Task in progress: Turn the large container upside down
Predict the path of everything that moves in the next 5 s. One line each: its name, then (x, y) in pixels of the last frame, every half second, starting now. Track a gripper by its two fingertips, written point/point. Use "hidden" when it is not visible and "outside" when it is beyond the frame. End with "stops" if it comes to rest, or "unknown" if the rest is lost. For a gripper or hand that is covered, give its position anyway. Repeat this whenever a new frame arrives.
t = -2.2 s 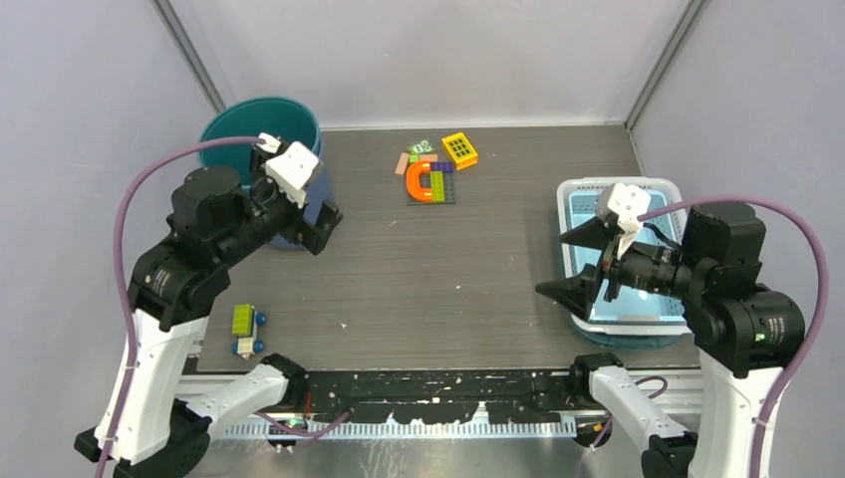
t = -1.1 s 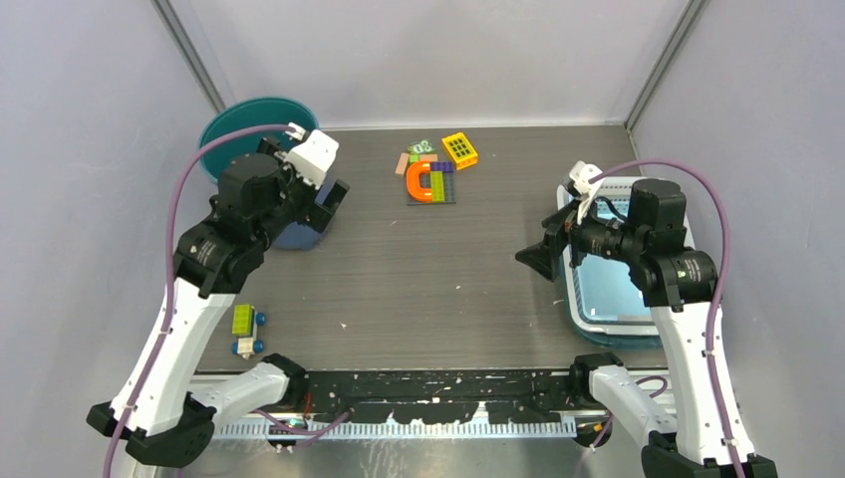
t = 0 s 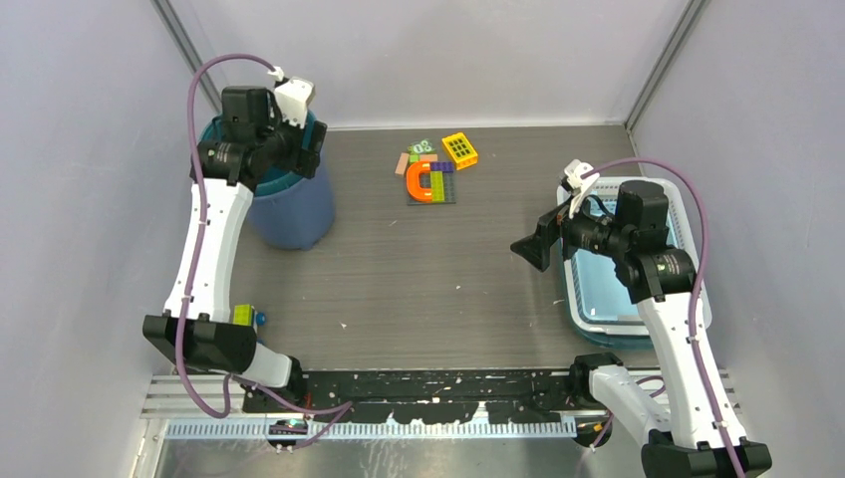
teal bucket: (267, 168) (266, 168) (264, 170) (259, 173) (258, 173) (259, 170) (261, 162) (266, 155) (269, 166) (266, 163) (261, 143)
robot's left gripper: (284, 146)/(318, 160) (294, 155)/(316, 163) (305, 162)/(312, 165) (305, 162)/(307, 163) (305, 162)/(306, 163) (305, 160)/(307, 161) (307, 155)/(309, 156) (315, 154)/(317, 155) (307, 148)/(308, 149) stops

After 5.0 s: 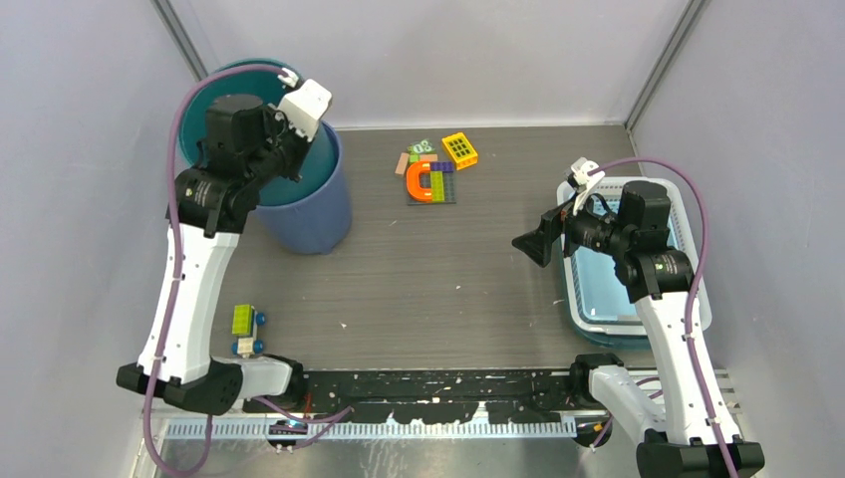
teal bucket: (260, 141) (256, 105) (324, 108) (389, 146) (433, 226) (451, 273) (462, 288) (469, 297) (466, 299) stops
robot's left gripper: (305, 141)/(307, 142) (293, 112)/(295, 113) (302, 93)/(304, 94) (367, 145)/(368, 147) (432, 217)/(432, 219) (448, 251)/(448, 252) (459, 255)/(459, 257) (462, 255)/(462, 256) (458, 251)/(458, 252) (453, 235)/(455, 242) (449, 231)/(453, 242)
robot's right gripper: (515, 240)/(541, 217) (515, 239)/(541, 217) (515, 239)/(541, 217) (542, 226)/(577, 195) (543, 241)/(574, 198) (523, 250)/(536, 206) (500, 239)/(508, 201) (496, 239)/(497, 219) (490, 233)/(490, 226) (488, 231)/(490, 222) (481, 237)/(489, 210)

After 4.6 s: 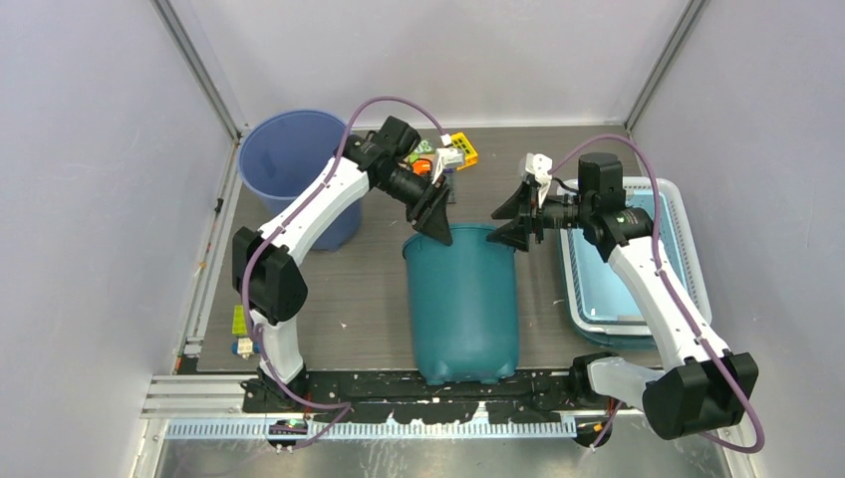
teal bucket: (462, 302) (462, 302) (462, 302) (450, 297) (444, 276) (441, 265) (441, 263) (442, 259) (443, 255) (442, 257) (440, 268)
robot's left gripper: (450, 234)/(454, 242) (448, 230)/(452, 242) (447, 229)/(452, 241) (423, 197)/(439, 221) (370, 226)/(387, 264) (358, 265)/(370, 303) (357, 266)/(371, 300) (363, 273)/(369, 288) (368, 274)/(373, 285) (367, 257)/(373, 268) (372, 231)/(381, 243)
robot's right gripper: (487, 237)/(491, 216) (479, 233)/(487, 208) (473, 231)/(474, 223) (473, 226)/(474, 225) (479, 215)/(479, 215) (481, 209)/(482, 208) (477, 209)/(481, 206) (480, 204)/(483, 202) (476, 192)/(478, 190) (475, 187)/(478, 186) (479, 199)/(482, 198)

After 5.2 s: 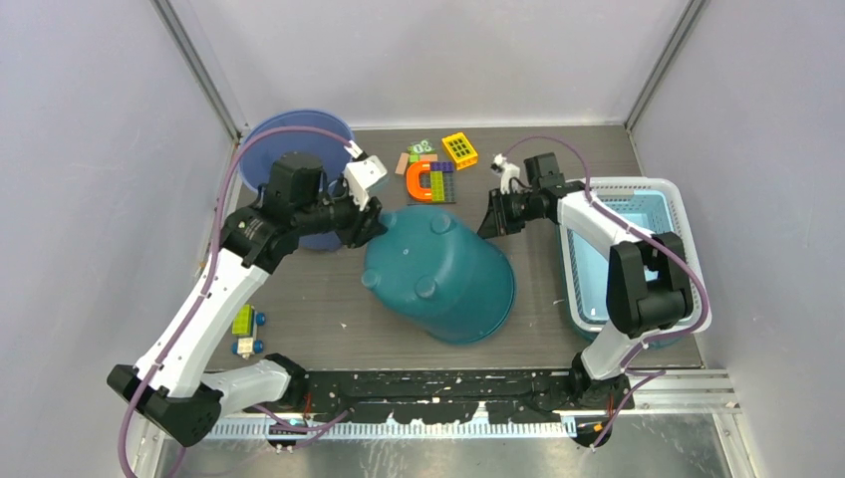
teal bucket: (438, 273) (464, 294) (475, 294) (475, 293) (474, 296) (474, 296) (474, 296) (474, 296) (452, 272) (440, 259) (440, 259)
robot's left gripper: (379, 215)/(388, 227) (384, 213)/(392, 225) (385, 214)/(393, 226) (385, 214)/(393, 226) (373, 201)/(395, 233) (357, 194)/(385, 229) (348, 191)/(377, 225) (349, 196)/(378, 230) (323, 182)/(357, 213) (315, 167)/(349, 197) (314, 169)/(344, 194)
robot's right gripper: (477, 236)/(479, 236) (472, 246)/(472, 246) (472, 246)/(472, 246) (472, 244)/(472, 244) (479, 222)/(500, 213) (531, 212)/(566, 184) (562, 286)/(582, 245) (529, 317)/(537, 278) (490, 272)/(511, 243) (485, 273)/(505, 245) (495, 289)/(510, 255)

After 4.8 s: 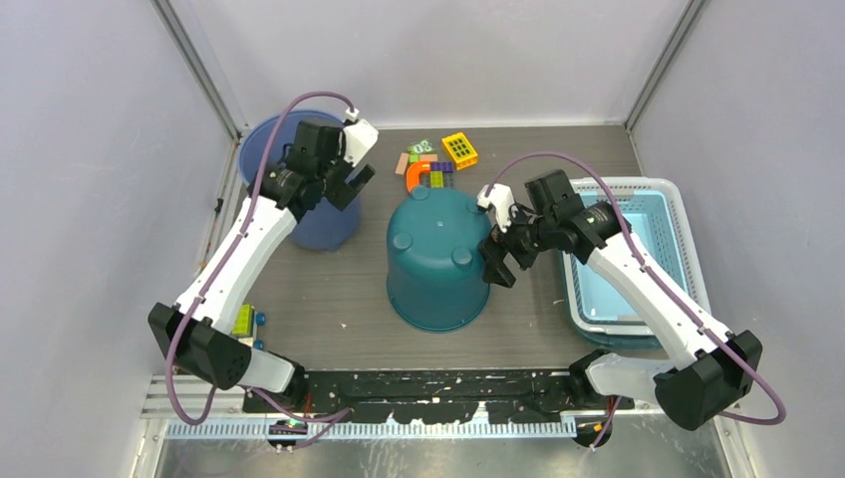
teal bucket: (440, 259) (440, 259) (439, 259) (435, 254) (410, 229) (373, 206) (355, 201) stops
blue bucket: (301, 178) (301, 178) (289, 159) (274, 131) (248, 72) (270, 75) (330, 97) (416, 139) (462, 199) (476, 223) (479, 235)
robot's left gripper: (310, 161)/(344, 189) (322, 183)/(337, 197) (329, 189)/(332, 191) (324, 157)/(327, 159) (299, 104)/(303, 106) (297, 90)/(301, 92) (341, 120)/(343, 123) (407, 143)/(408, 145) (463, 219)/(464, 223) (488, 271)/(488, 274) (491, 261)/(492, 275)
robot's right gripper: (485, 279)/(503, 248) (510, 310)/(520, 272) (503, 317)/(512, 281) (475, 296)/(489, 267) (444, 267)/(460, 244) (389, 242)/(405, 221) (458, 241)/(477, 221) (553, 204)/(594, 188) (578, 161)/(628, 147) (565, 181)/(611, 167) (574, 178)/(621, 168)

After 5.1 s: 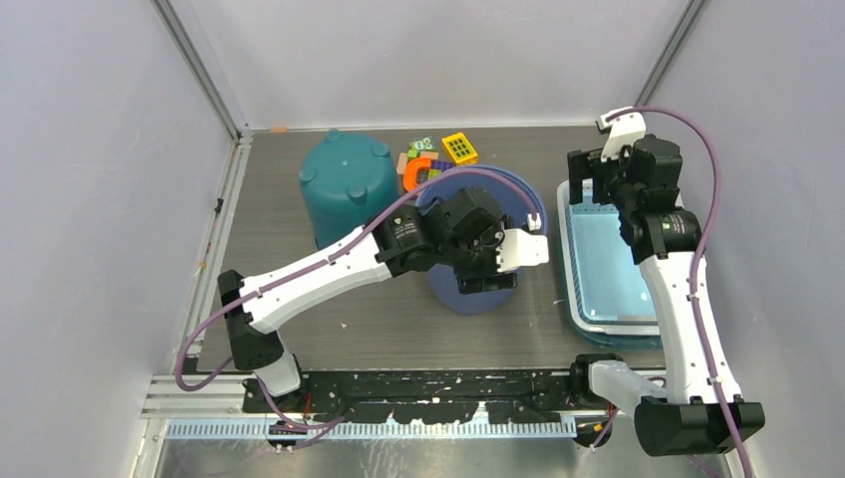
teal bucket: (354, 201) (354, 201) (354, 201) (344, 194) (324, 180) (304, 159) (287, 144) (278, 139) stops
robot's left gripper: (492, 251)/(494, 283) (440, 148)/(465, 200) (349, 163)/(381, 197) (345, 168)/(376, 195) (312, 153)/(345, 173) (298, 124)/(330, 142) (285, 105)/(316, 121) (279, 96)/(309, 112) (280, 89)/(310, 104) (271, 97)/(311, 114) (291, 197)/(327, 219)
robot's right gripper: (574, 178)/(621, 168) (568, 181)/(614, 171) (563, 182)/(607, 172) (559, 185)/(603, 175) (558, 185)/(601, 175) (557, 185)/(600, 175) (556, 186)/(599, 176) (555, 187)/(597, 177) (554, 188)/(597, 178) (551, 189)/(592, 177) (546, 216)/(583, 187)

